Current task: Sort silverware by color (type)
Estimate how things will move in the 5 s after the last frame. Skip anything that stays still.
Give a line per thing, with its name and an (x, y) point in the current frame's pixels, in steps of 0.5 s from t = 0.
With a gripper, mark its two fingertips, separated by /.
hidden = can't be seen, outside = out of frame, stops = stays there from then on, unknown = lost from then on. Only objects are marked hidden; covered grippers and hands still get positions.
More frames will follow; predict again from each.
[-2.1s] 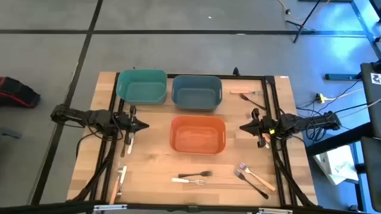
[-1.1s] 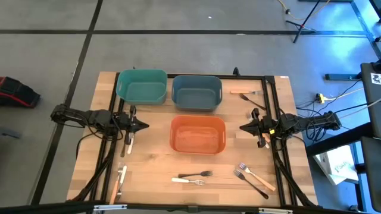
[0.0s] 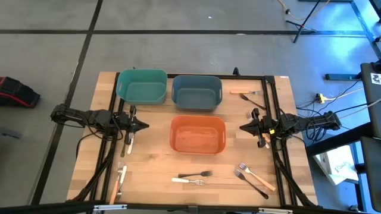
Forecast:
black fork: (252, 102) (252, 102) (252, 102) (252, 102) (252, 102) (252, 102) (252, 102) (252, 102) (252, 102) (250, 100) (244, 97)
robot's left gripper: (149, 126)/(149, 126) (149, 126)/(149, 126) (145, 116)/(145, 116) (147, 100)/(147, 100) (156, 104)/(156, 104) (157, 108)/(157, 108) (157, 113)/(157, 113) stops
robot's right gripper: (240, 129)/(240, 129) (240, 128)/(240, 128) (242, 116)/(242, 115) (246, 94)/(246, 94) (245, 82)/(245, 82) (254, 93)/(254, 93) (250, 99)/(253, 96) (249, 101)/(252, 99) (249, 99)/(249, 99) (247, 99)/(247, 99) (240, 91)/(240, 91)

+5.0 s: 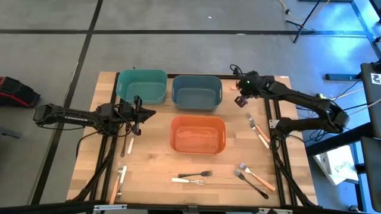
black fork: (244, 97) (235, 96) (235, 96) (234, 96) (234, 96) (233, 94) (232, 93) (233, 97) (233, 100) (234, 99) (230, 97)
robot's right gripper: (240, 91)/(240, 91) (227, 85)/(227, 85) (234, 89)/(238, 86) (227, 95)/(231, 91) (226, 96)/(229, 93) (230, 95)/(230, 95) (234, 91)/(234, 91) (235, 99)/(235, 99) (230, 99)/(234, 96) (231, 101)/(233, 100) (235, 97)/(235, 97)

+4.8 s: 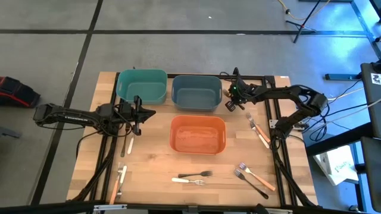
black fork: (234, 99) (224, 93) (214, 86) (207, 85) (204, 91) (198, 99) (193, 102) stops
robot's right gripper: (233, 99)/(233, 99) (237, 90)/(237, 90) (221, 79)/(221, 79) (203, 86)/(203, 86) (202, 93)/(202, 93) (201, 91)/(202, 89) (200, 100)/(200, 96) (212, 131)/(212, 127) (230, 108)/(232, 105) (239, 91)/(242, 89) (240, 92)/(247, 88)

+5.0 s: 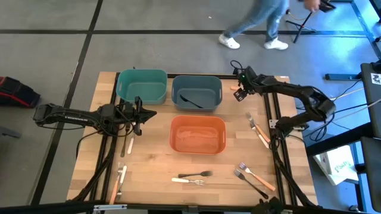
orange-handled fork: (246, 90) (246, 90) (246, 90) (244, 91) (242, 94) (239, 96) (237, 97) (237, 98) (237, 98) (235, 94) (230, 88)
robot's right gripper: (240, 92)/(247, 88) (239, 90)/(243, 86) (238, 91)/(241, 87) (235, 91)/(239, 88) (237, 89)/(237, 88) (235, 86)/(235, 86) (238, 99)/(241, 96) (237, 101)/(241, 97) (238, 99)/(239, 99) (240, 93)/(240, 93) (235, 89)/(235, 89)

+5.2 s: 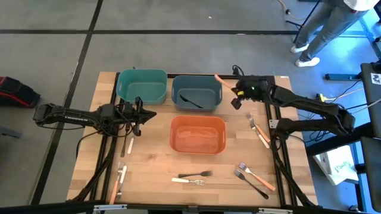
orange-handled fork: (229, 86) (216, 103) (207, 121) (198, 132) (194, 130) (194, 128) (195, 131) stops
robot's left gripper: (157, 114)/(157, 114) (154, 120)/(154, 120) (159, 126)/(159, 126) (169, 130)/(169, 131) stops
robot's right gripper: (232, 91)/(232, 91) (220, 105)/(220, 105) (211, 125)/(211, 125) (203, 134)/(203, 134) (200, 130)/(200, 130) (200, 130)/(200, 130) (200, 130)/(200, 130) (201, 132)/(202, 126) (224, 138)/(225, 132) (244, 126)/(248, 121) (253, 124)/(256, 121)

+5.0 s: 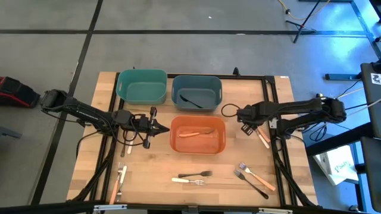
orange-handled fork: (258, 127) (258, 127) (258, 127) (259, 127) (259, 127) (259, 127) (259, 127) (259, 126) (255, 122) (245, 111) (238, 105)
robot's right gripper: (253, 124)/(256, 121) (255, 126)/(259, 122) (256, 125)/(259, 122) (249, 125)/(253, 121) (252, 125)/(257, 120) (254, 125)/(259, 120) (255, 125)/(258, 122) (256, 123)/(256, 123) (253, 117)/(253, 117) (241, 107)/(241, 107) (232, 104)/(232, 104)

